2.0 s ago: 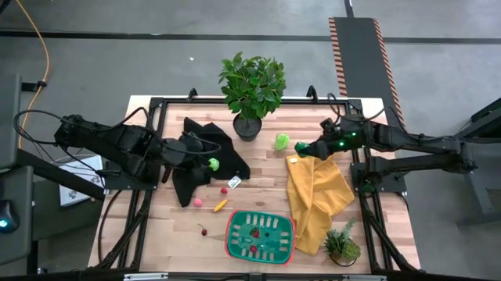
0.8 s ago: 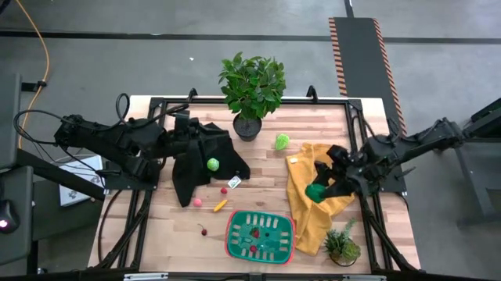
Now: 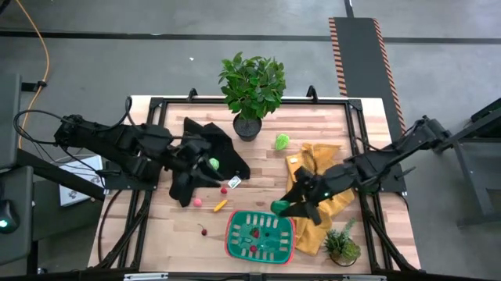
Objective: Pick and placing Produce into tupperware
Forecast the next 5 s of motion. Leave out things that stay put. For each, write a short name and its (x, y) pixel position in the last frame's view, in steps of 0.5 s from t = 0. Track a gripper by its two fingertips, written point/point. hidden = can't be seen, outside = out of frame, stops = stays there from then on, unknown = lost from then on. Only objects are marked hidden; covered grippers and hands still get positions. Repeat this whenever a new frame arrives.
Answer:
dark green toy pepper: (281, 208) (267, 213) (267, 221) (266, 228) (266, 234) hidden hidden hidden hidden hidden hidden
robot's left gripper: (223, 181)/(220, 187) (205, 196)/(203, 201) (201, 196)/(199, 202) (199, 196)/(197, 201) (200, 195)/(197, 200) (199, 194)/(197, 200) (199, 194)/(197, 200) (198, 194)/(196, 200) (199, 194)/(197, 199) (200, 191)/(199, 197) (201, 190)/(200, 196)
robot's right gripper: (280, 214)/(278, 204) (265, 220)/(267, 210) (264, 228)/(269, 218) (266, 236)/(272, 226) (264, 239)/(270, 230) (263, 240)/(269, 231) (263, 243)/(268, 233) (263, 245)/(266, 234) (268, 247)/(266, 234) (271, 244)/(266, 232) (272, 244)/(268, 233)

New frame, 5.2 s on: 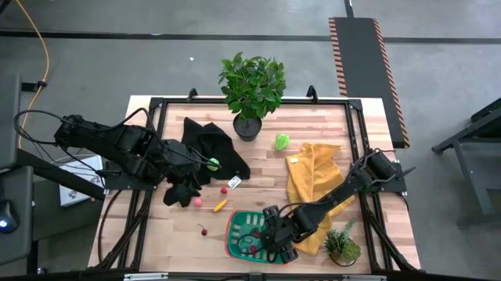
robot's left gripper: (201, 190)/(200, 196) (201, 190)/(200, 196) (201, 190)/(200, 196) (201, 190)/(200, 196) (200, 191)/(199, 197) (200, 191)/(199, 197) (206, 180)/(205, 186) (213, 158)/(214, 164) (214, 170)/(214, 176) (203, 152)/(204, 158) (192, 148)/(194, 153)
robot's right gripper: (272, 244)/(267, 232) (271, 247)/(267, 235) (269, 250)/(264, 234) (262, 229)/(261, 214) (272, 208)/(273, 194) (296, 171)/(301, 159) (311, 173)/(316, 164) (296, 186)/(298, 179) (291, 170)/(295, 165) (290, 164)/(294, 160) (289, 161)/(294, 156)

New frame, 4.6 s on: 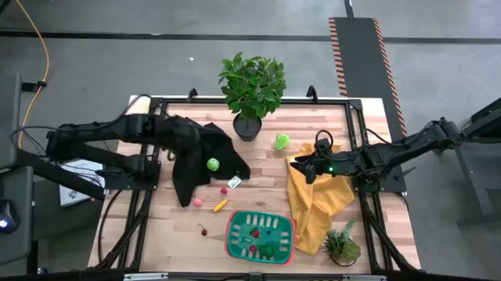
robot's left gripper: (200, 148)/(201, 153) (192, 153)/(193, 157) (198, 168)/(198, 171) (212, 158)/(211, 163) (215, 160)/(214, 165) (216, 165)/(215, 170) (217, 169)/(216, 174) (218, 175)/(215, 180) (221, 182)/(218, 187) (222, 184)/(219, 189) (225, 186)/(220, 193)

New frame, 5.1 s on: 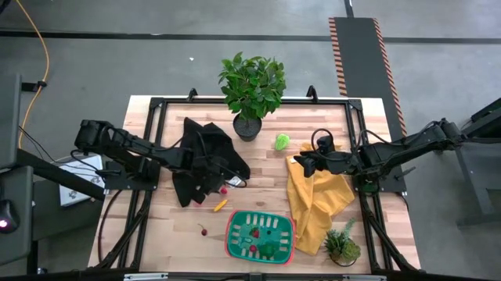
red toy raspberry: (224, 190) (224, 190) (224, 190) (224, 190) (224, 190) (224, 190) (223, 191) (224, 191) (229, 189) (237, 184) (243, 189)
robot's left gripper: (225, 185)/(220, 192) (224, 187)/(220, 193) (226, 187)/(222, 193) (226, 188)/(221, 194) (226, 188)/(222, 195) (226, 189)/(222, 195) (226, 190)/(222, 196) (225, 191)/(223, 195) (231, 189)/(228, 194) (237, 186)/(234, 191) (245, 183)/(242, 188)

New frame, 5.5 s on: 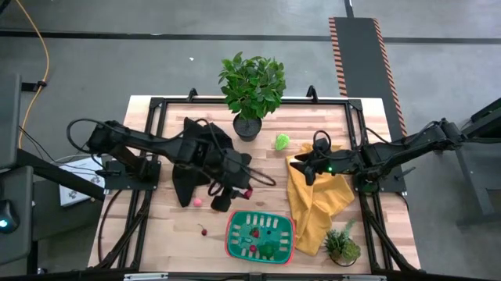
dark green toy pepper: (267, 250) (267, 250) (267, 250) (267, 250) (267, 250) (268, 252) (267, 242) (268, 234) stops
red toy raspberry: (248, 194) (251, 206) (254, 218) (254, 225) (254, 229) (254, 231) (254, 232) hidden hidden hidden hidden
red toy raspberry: (253, 249) (253, 249) (253, 249) (253, 249) (253, 250) (254, 251) (255, 238) hidden hidden hidden (251, 238)
robot's left gripper: (252, 192)/(249, 198) (252, 203)/(251, 210) (260, 213)/(259, 220) (256, 223)/(254, 230) (255, 224)/(254, 230) (255, 229)/(254, 235) (255, 231)/(253, 237) (259, 229)/(257, 235) (256, 228)/(254, 236) (253, 227)/(250, 235) (254, 224)/(253, 228)
robot's right gripper: (290, 163)/(294, 158) (289, 169)/(292, 163) (289, 173)/(291, 166) stops

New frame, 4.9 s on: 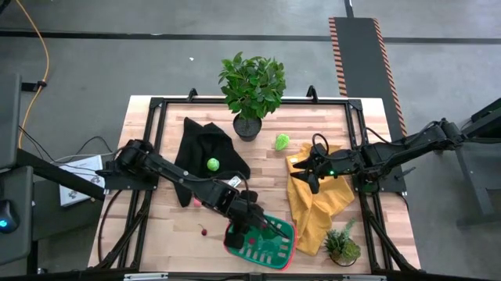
robot's left gripper: (253, 225)/(252, 230) (250, 203)/(249, 206) (233, 176)/(233, 177) (215, 156)/(215, 157) (203, 156)/(204, 157) (199, 154)/(211, 162) (202, 154)/(216, 164) (204, 159)/(218, 169) (206, 161)/(219, 172) stops

